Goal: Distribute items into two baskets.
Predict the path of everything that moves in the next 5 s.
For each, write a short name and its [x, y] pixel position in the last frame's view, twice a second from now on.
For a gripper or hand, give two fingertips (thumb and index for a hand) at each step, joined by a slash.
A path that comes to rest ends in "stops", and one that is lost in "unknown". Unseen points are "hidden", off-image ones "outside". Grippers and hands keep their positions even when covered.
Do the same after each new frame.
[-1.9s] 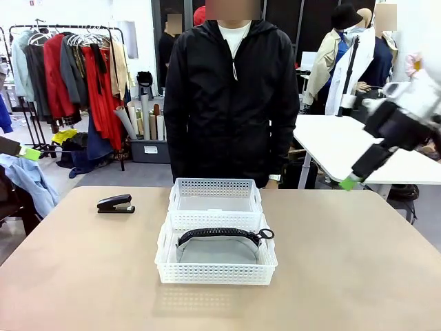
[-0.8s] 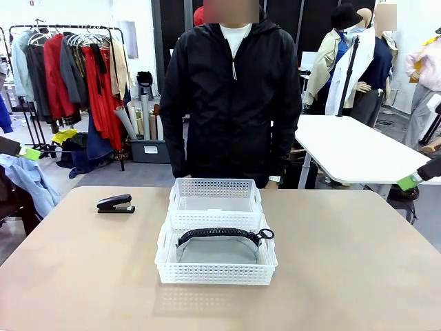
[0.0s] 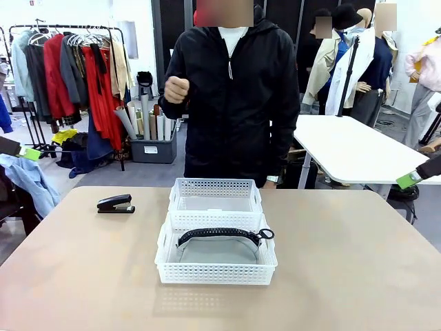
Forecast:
hand on the left: [187, 83]/[187, 88] [150, 163]/[125, 173] [147, 161]/[123, 172] [148, 162]/[125, 174] [151, 161]/[128, 174] [154, 160]/[131, 172] stops
hand on the right: [261, 200]/[265, 209] [258, 197]/[262, 206] [254, 194]/[259, 203] [253, 194]/[258, 203] [255, 194]/[259, 203] [257, 195]/[261, 204] [259, 196]/[263, 205] [260, 198]/[265, 207] stops
robot's left gripper: [38, 157]/[22, 153] [38, 157]/[22, 153] [38, 157]/[22, 153] [51, 141]/[38, 139] [68, 140]/[58, 138] [87, 146]/[79, 143] [95, 152]/[90, 146] [98, 165]/[99, 157] [99, 170]/[108, 160] [105, 171]/[114, 160] [106, 171]/[115, 160]

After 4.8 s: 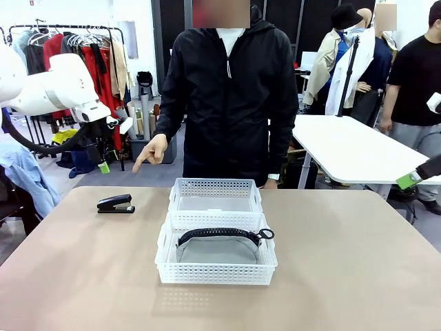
black stapler: [116, 204] [116, 204] [116, 204] [116, 204] [116, 204] [116, 204] [115, 205] [114, 206] [112, 204] [108, 189] [91, 166]
hand on the left: [157, 160]/[134, 172] [157, 161]/[134, 174] [157, 161]/[134, 174] [157, 162]/[134, 174] [158, 162]/[134, 174] [157, 163]/[134, 175] [161, 168]/[142, 181] [171, 184]/[161, 194] [179, 197]/[176, 205] outside outside
robot's left gripper: [107, 171]/[115, 160] [106, 171]/[115, 160] [108, 180]/[117, 168] [108, 193]/[118, 181] [110, 202]/[120, 189] [109, 208]/[120, 195] [111, 211]/[121, 199] [113, 213]/[119, 207] [114, 213]/[117, 209] [112, 198]/[113, 194] [97, 168]/[96, 165]

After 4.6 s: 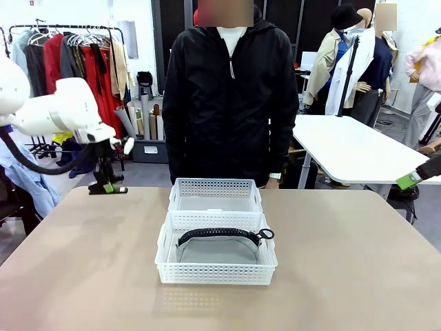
black stapler: [107, 185] [87, 161] [81, 160] [81, 159] [83, 159] [83, 159] [83, 159] [83, 159] [83, 159] [83, 159] [104, 157]
hand on the left: outside outside outside outside outside [205, 168]/[200, 178] [224, 136]/[218, 150] [220, 146]/[213, 162] [218, 149]/[211, 167] stops
hand on the right: [263, 198]/[267, 207] [264, 198]/[268, 207] [264, 198]/[268, 207] [264, 198]/[268, 207] [264, 198]/[268, 207] [263, 197]/[267, 206] [261, 196]/[265, 205] [258, 191]/[262, 200] stops
robot's left gripper: [110, 189]/[111, 186] [93, 166]/[92, 164] [85, 166]/[82, 163] [89, 164]/[87, 161] [90, 164]/[88, 162] [90, 164]/[88, 162] [90, 164]/[88, 162] [90, 164]/[88, 162] [90, 164]/[88, 162] [90, 164]/[88, 162] [106, 161]/[104, 158]

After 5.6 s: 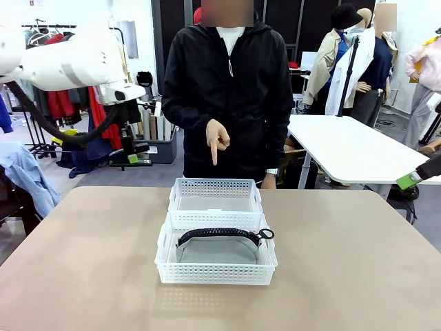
black stapler: [130, 156] [161, 161] [181, 164] [196, 176] [205, 184] [209, 189] [209, 195] [207, 201] [207, 204] stops
hand on the left: [223, 147]/[215, 165] [224, 147]/[216, 165] [225, 148]/[217, 166] [225, 148]/[218, 167] [227, 150]/[220, 168] [228, 151]/[222, 169] [229, 151]/[223, 170] [230, 152]/[224, 171] [220, 159]/[214, 176] [204, 172]/[198, 184] [194, 179]/[189, 188]
robot's left gripper: [136, 163]/[136, 160] [165, 167]/[166, 164] [184, 170]/[186, 168] [198, 180]/[200, 178] [209, 189]/[211, 186] [212, 194]/[213, 192] [211, 202]/[212, 200] [209, 207]/[210, 205] [208, 206]/[211, 200] [206, 198]/[211, 188] [206, 196]/[210, 187]

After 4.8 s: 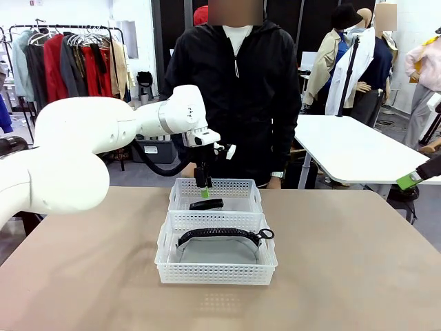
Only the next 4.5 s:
robot's left gripper: [206, 195]/[210, 186] [206, 196]/[210, 187] [206, 196]/[210, 187] [206, 195]/[210, 186] [202, 164]/[200, 153] [159, 152]/[151, 140] [122, 145]/[109, 135] [100, 164]/[89, 154] [80, 165]/[71, 154] [80, 165]/[71, 154]

